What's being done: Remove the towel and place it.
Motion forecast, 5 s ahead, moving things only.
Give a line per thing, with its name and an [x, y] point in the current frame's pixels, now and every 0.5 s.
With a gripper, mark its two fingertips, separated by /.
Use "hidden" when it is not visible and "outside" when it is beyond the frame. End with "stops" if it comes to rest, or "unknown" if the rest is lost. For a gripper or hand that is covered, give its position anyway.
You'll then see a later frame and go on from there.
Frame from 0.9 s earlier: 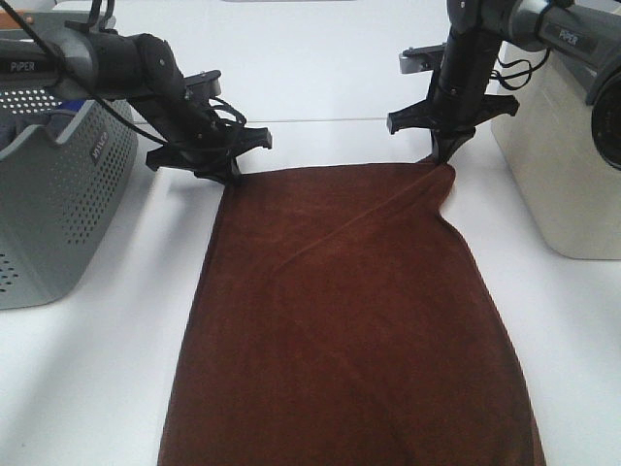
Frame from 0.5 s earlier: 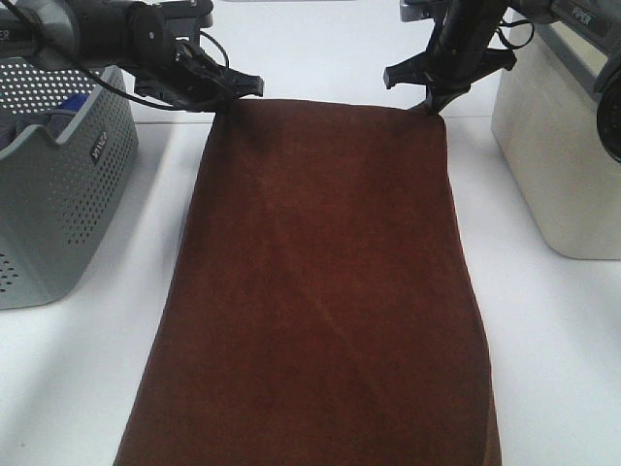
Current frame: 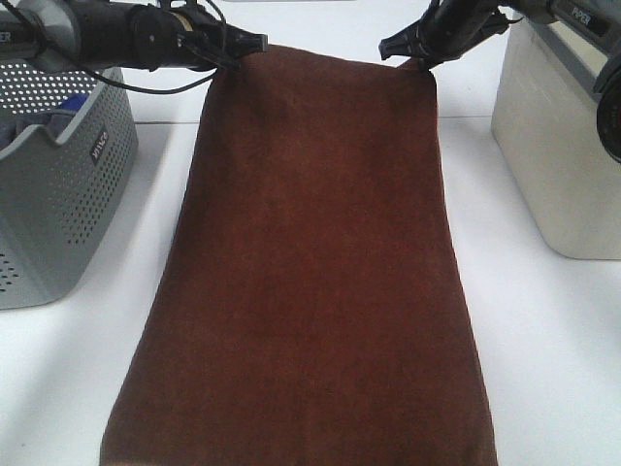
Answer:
brown towel: [310, 285] [313, 275] [313, 298] stops
left gripper: [231, 69]/[238, 66] [229, 99]/[235, 96] [225, 111]/[232, 108] [230, 51]/[242, 48] outside outside outside outside outside outside outside
right gripper: [418, 66]/[425, 67] [406, 68]/[413, 69] [399, 82]/[410, 82] [397, 45]/[438, 43] outside outside outside outside outside outside outside

